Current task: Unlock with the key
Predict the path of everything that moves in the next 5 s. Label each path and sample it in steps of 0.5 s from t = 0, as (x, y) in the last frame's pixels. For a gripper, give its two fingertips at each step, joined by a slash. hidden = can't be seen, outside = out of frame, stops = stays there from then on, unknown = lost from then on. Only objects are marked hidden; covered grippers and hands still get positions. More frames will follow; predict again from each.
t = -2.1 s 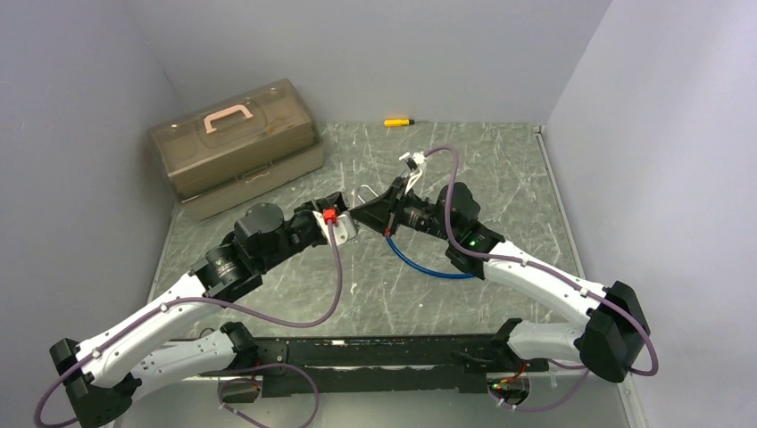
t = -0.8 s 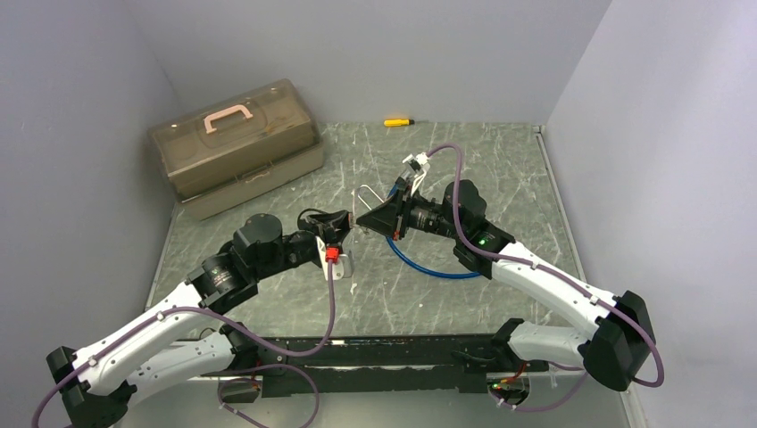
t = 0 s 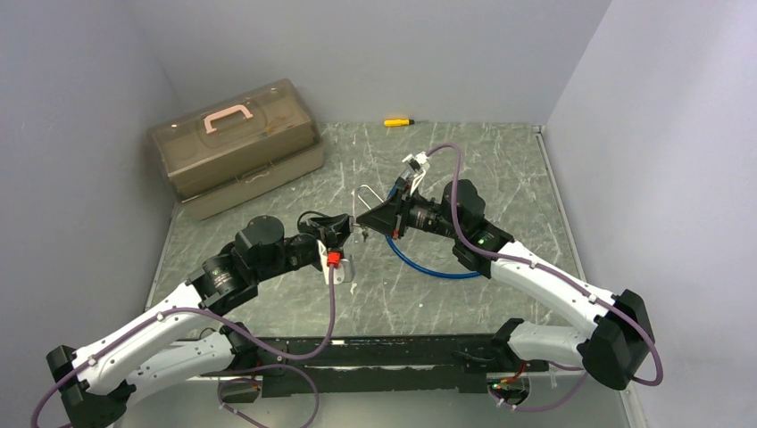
robot's right gripper: (357, 218)/(357, 218) (354, 216)/(355, 216) (353, 214)/(353, 214) (353, 211)/(353, 211) (354, 210)/(354, 210) (354, 209)/(354, 209) (350, 208)/(350, 208) (349, 207)/(349, 207) (376, 178)/(386, 172) (374, 215)/(383, 207) (370, 221)/(374, 217)

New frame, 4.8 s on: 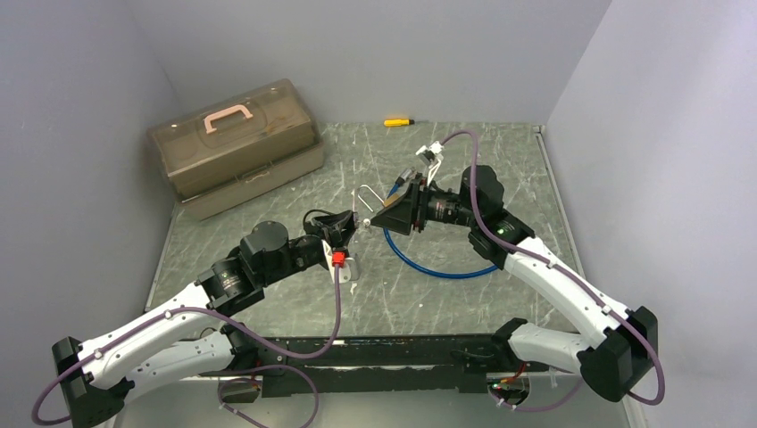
small silver keys on ring: (364, 225) (364, 226) (362, 228) (360, 229) (358, 230) (355, 229) (354, 226) (354, 229) (355, 233) (356, 236) (357, 239)
robot's left gripper: (353, 217)/(355, 227) (353, 216)/(355, 226) (352, 216)/(355, 225) (350, 216)/(353, 225) (349, 224)/(351, 234) (347, 227)/(348, 236) (344, 218)/(346, 227) (346, 221)/(347, 230) (346, 224)/(346, 232) (350, 227)/(348, 234) (351, 232)/(349, 240)
robot's right gripper: (372, 219)/(377, 214) (367, 220)/(370, 217) (366, 221)/(366, 221) (363, 222)/(363, 221) (361, 228)/(362, 227) (359, 228)/(359, 228) (357, 225)/(358, 225) (358, 229)/(358, 229) (356, 233)/(357, 232) (359, 237)/(359, 236) (360, 241)/(361, 241)

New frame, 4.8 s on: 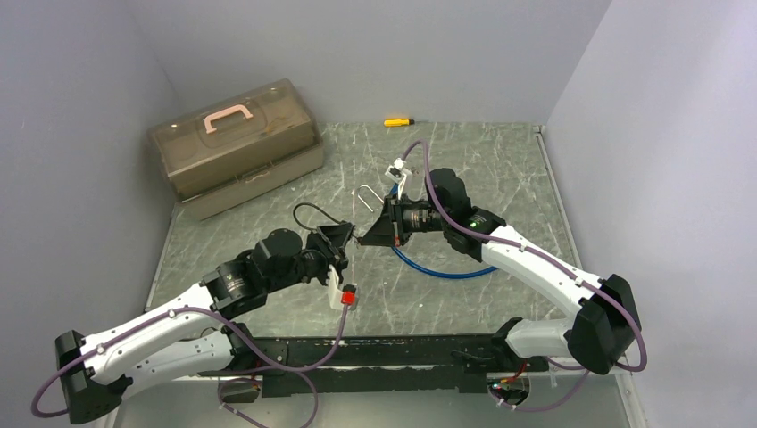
small padlock with black cable loop: (334, 228) (336, 232) (342, 232) (349, 234) (349, 227) (349, 220) (349, 221) (343, 237) (338, 248) hidden hidden
small silver keys on ring: (357, 238) (357, 242) (363, 243) (373, 245) (374, 240) (374, 235) hidden hidden hidden hidden hidden
robot's left gripper: (352, 231)/(350, 238) (352, 236)/(350, 243) (355, 234)/(352, 241) (364, 235)/(362, 243) (362, 222)/(363, 230) (364, 219)/(364, 228) (354, 199)/(362, 241) (348, 230)/(348, 273) (348, 259)/(348, 280) (345, 262)/(346, 276) (331, 253)/(334, 267)
robot's right gripper: (361, 241)/(361, 240) (361, 244)/(361, 244) (358, 242)/(361, 241) (372, 211)/(384, 201) (368, 222)/(379, 213) (356, 227)/(361, 222) (361, 224)/(364, 220) (353, 244)/(354, 239) (347, 257)/(348, 251) (340, 269)/(341, 262) (313, 264)/(321, 231)

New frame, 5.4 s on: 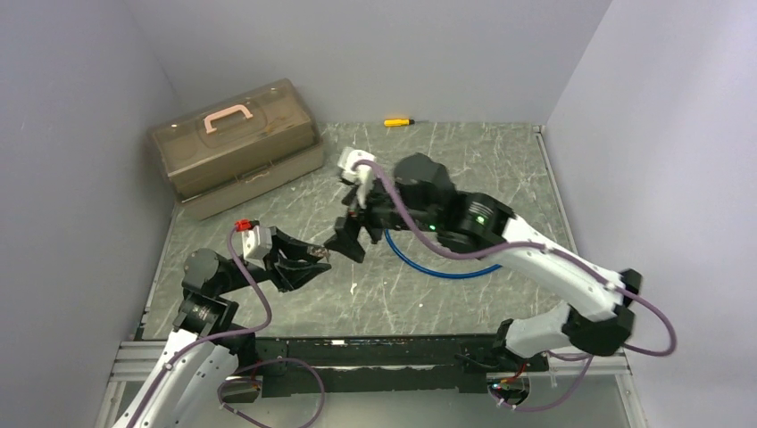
small padlock with black cable loop: (306, 249) (301, 243) (298, 239) (295, 236) (293, 235) stops
small silver keys on ring: (323, 253) (318, 245) (314, 239) (311, 236) (307, 234) stops
robot's left gripper: (326, 250)/(330, 263) (323, 243)/(327, 256) (320, 240)/(324, 252) (318, 237)/(321, 250) (316, 236)/(320, 248) (316, 236)/(320, 248) (316, 237)/(320, 249) (315, 236)/(319, 248) (315, 237)/(319, 248) (309, 232)/(313, 246) (308, 230)/(311, 244)
robot's right gripper: (325, 243)/(342, 203) (329, 225)/(340, 193) (322, 235)/(322, 214) (314, 230)/(314, 218) (308, 229)/(309, 221) (304, 229)/(305, 226) (304, 228)/(304, 228) (306, 232)/(306, 231) (312, 234)/(312, 233) (318, 249)/(322, 229) (326, 237)/(331, 199)

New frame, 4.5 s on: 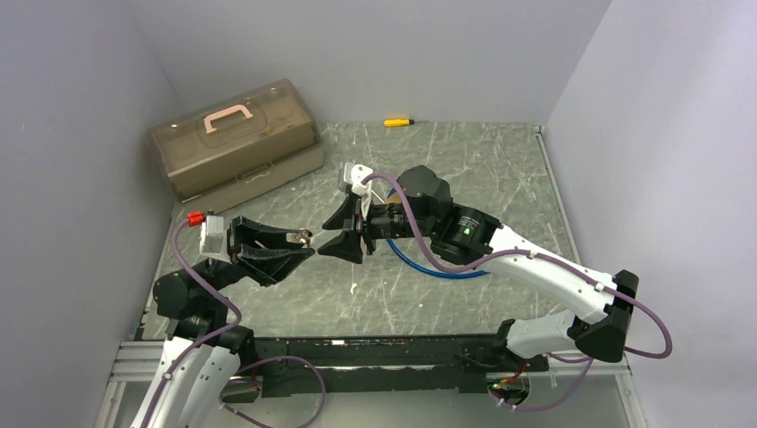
robot's right gripper: (318, 250)/(322, 228) (325, 236)/(330, 198) (306, 233)/(307, 211) (299, 234)/(298, 219) (296, 234)/(295, 222) (295, 225)/(296, 213) (296, 223)/(296, 222) (291, 223)/(291, 219) (301, 225)/(302, 212) (299, 225)/(299, 220) (297, 229)/(297, 227)

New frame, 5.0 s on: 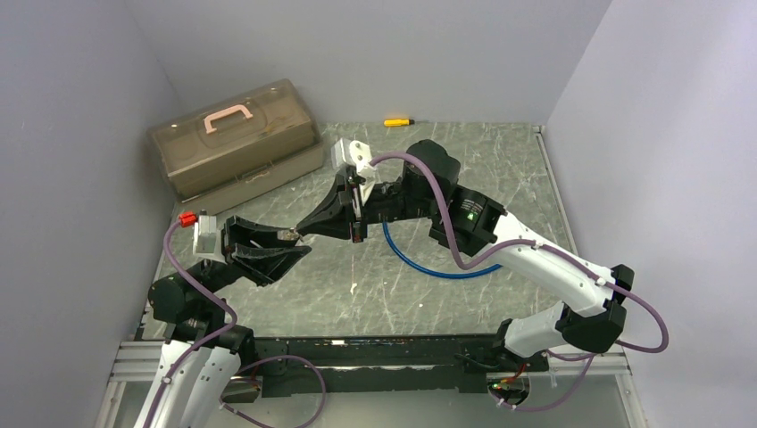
small padlock with black cable loop: (282, 235) (289, 236) (297, 237) (305, 238) (309, 241) (311, 242) (313, 245) (320, 253) (327, 265) (336, 279) (344, 283)
small silver keys on ring: (297, 235) (320, 261) (343, 288) (366, 314) (365, 318) (364, 321) (366, 314) (376, 290) (382, 272) stops
robot's left gripper: (305, 230)/(309, 244) (305, 230)/(308, 244) (306, 229)/(310, 242) (315, 236)/(320, 248) (316, 238)/(321, 251) (316, 238)/(321, 251) (316, 240)/(321, 253) (319, 243)/(323, 256) (336, 263)/(337, 277) (344, 269)/(344, 283) (343, 254)/(342, 289)
robot's right gripper: (297, 228)/(297, 227) (294, 226)/(294, 226) (317, 225)/(321, 212) (363, 295)/(369, 286) (358, 312)/(366, 302) (362, 317)/(373, 305) (372, 308)/(373, 307) (382, 287)/(383, 286) (378, 255)/(378, 255) stops

